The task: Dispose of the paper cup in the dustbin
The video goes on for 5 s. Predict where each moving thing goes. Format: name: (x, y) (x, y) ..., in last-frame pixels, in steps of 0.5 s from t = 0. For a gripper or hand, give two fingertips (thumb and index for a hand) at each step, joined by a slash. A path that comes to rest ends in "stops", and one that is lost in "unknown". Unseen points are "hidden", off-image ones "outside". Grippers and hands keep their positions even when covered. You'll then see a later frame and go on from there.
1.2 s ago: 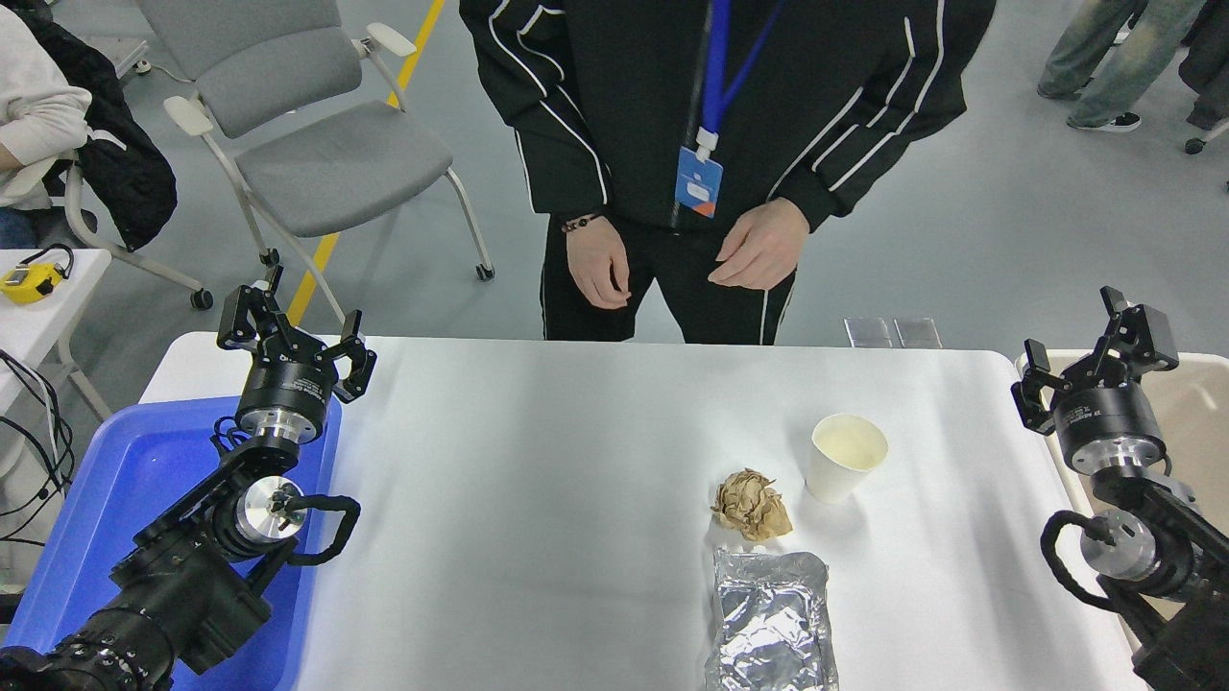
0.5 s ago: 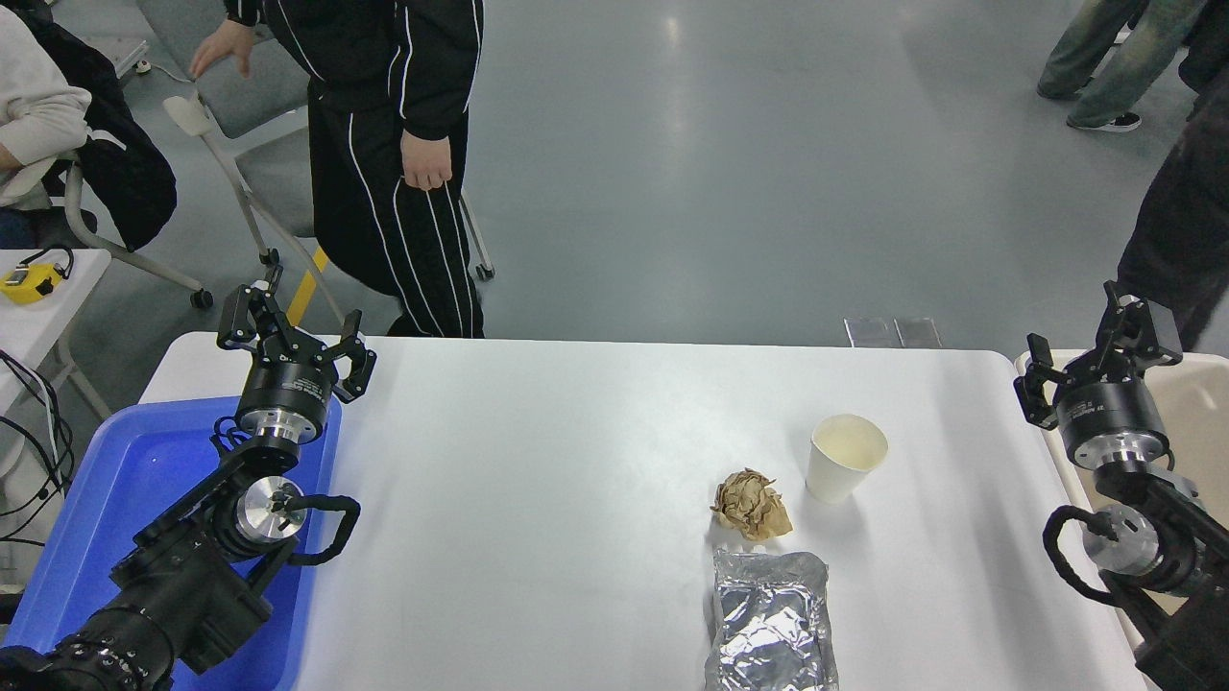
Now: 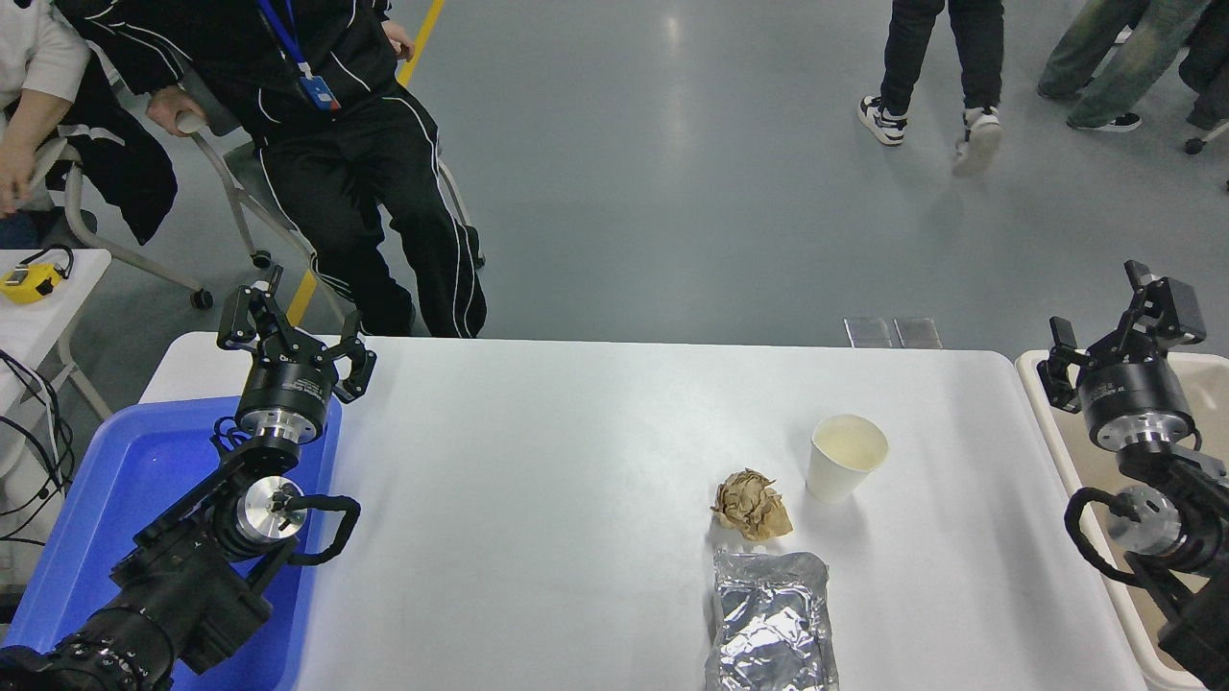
white paper cup: (843, 457) (843, 457) (843, 457) (843, 457) (842, 457) (842, 457) (845, 456) (861, 400) (1003, 295) hidden hidden
right gripper: (1056, 319)/(1131, 263) (1028, 281)/(1074, 212) (885, 213)/(914, 200) (827, 356)/(845, 362) (832, 436)/(846, 447) (853, 442)/(867, 454) (861, 440)/(878, 455) (880, 388)/(898, 402) (904, 313)/(920, 321) outside outside
human hand on the left: (202, 119)/(181, 134) (185, 117)/(156, 131) (239, 100)/(212, 112) (314, 116)/(296, 128) outside outside outside outside outside outside outside
human hand on the right: (397, 46)/(405, 58) outside (440, 56)/(455, 69) (399, 99)/(407, 116) (371, 134)/(376, 153) stops

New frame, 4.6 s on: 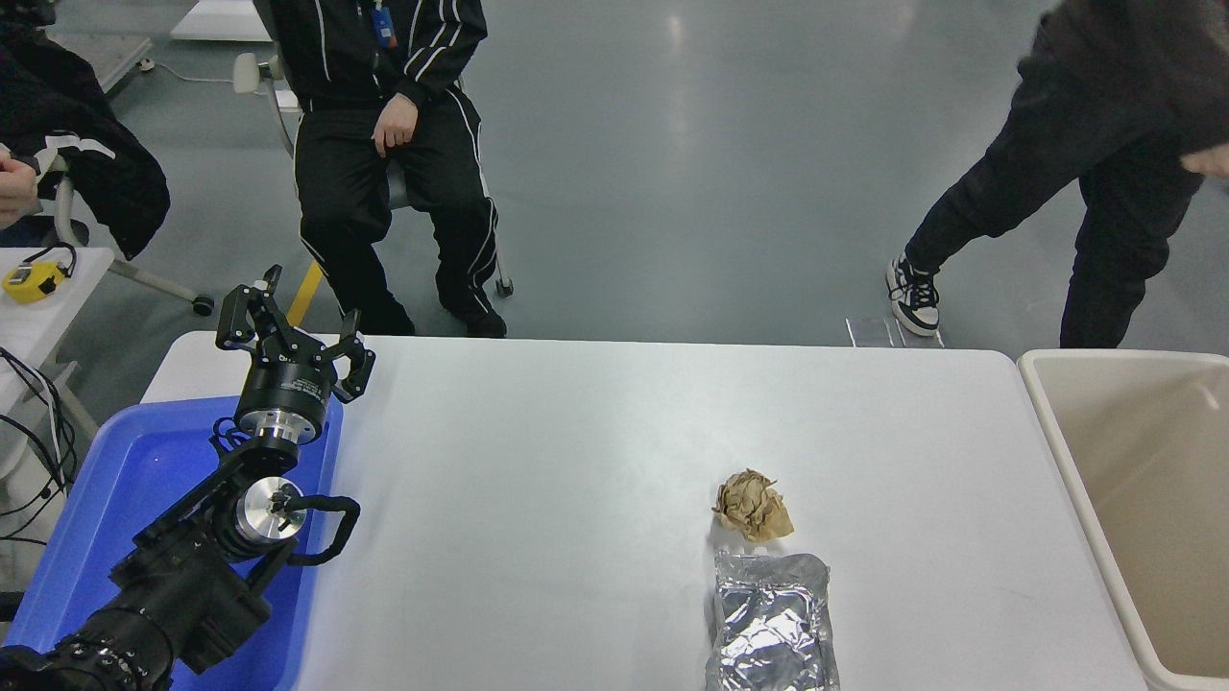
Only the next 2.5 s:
right gripper: outside outside (1210, 520)/(1225, 532) (1189, 417)/(1210, 409) outside (1106, 157)/(1185, 73)

